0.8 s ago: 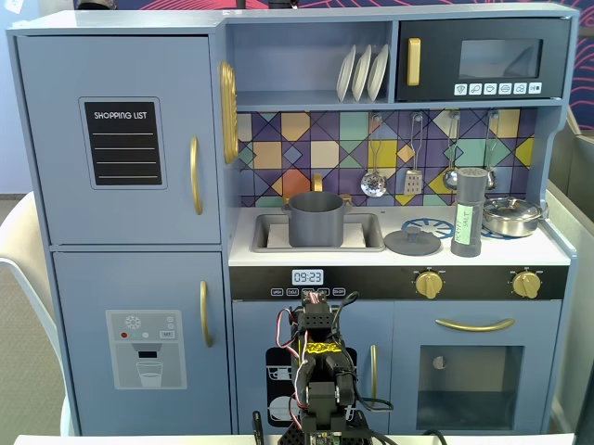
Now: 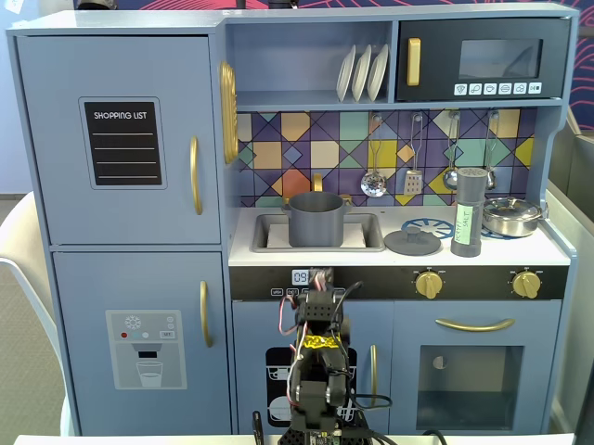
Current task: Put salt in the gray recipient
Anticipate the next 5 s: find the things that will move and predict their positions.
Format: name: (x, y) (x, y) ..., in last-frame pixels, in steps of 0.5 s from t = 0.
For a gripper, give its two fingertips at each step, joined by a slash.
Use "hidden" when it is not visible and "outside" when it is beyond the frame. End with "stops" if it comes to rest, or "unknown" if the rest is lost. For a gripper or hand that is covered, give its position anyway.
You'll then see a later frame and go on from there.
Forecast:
gray salt shaker with green label: (469, 212) (469, 212) (469, 212) (469, 212) (469, 212) (469, 200) (432, 177) (344, 152) (293, 150) (289, 148) (285, 136)
black robot gripper: (324, 289)/(317, 289) (383, 259)/(368, 258) (443, 229)/(420, 227) (478, 213)/(448, 212) (497, 208)/(461, 207) (490, 194)/(461, 192) (448, 176)/(429, 163) (349, 163)/(352, 136) (291, 164)/(306, 139) (286, 161)/(302, 138) (283, 151)/(299, 128)

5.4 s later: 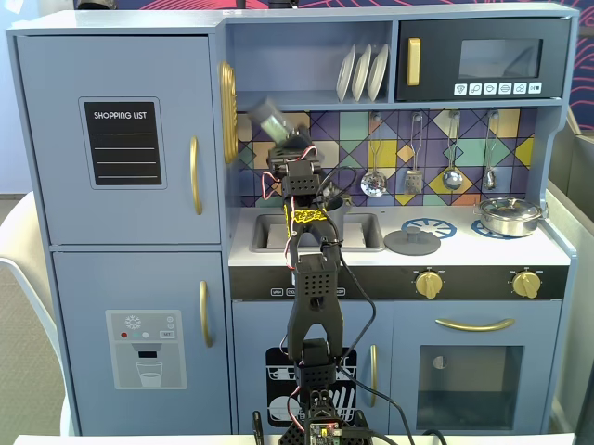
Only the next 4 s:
gray salt shaker with green label: (289, 136) (285, 141) (353, 138) (436, 171) (464, 203) (469, 211) stops
black robot gripper: (286, 151)/(303, 128) (283, 154)/(298, 130) (364, 145)/(353, 128) (455, 168)/(426, 163) (485, 195)/(455, 194) (490, 202)/(460, 202) (494, 206)/(461, 205) (444, 225)/(412, 221) (356, 268)/(340, 266)

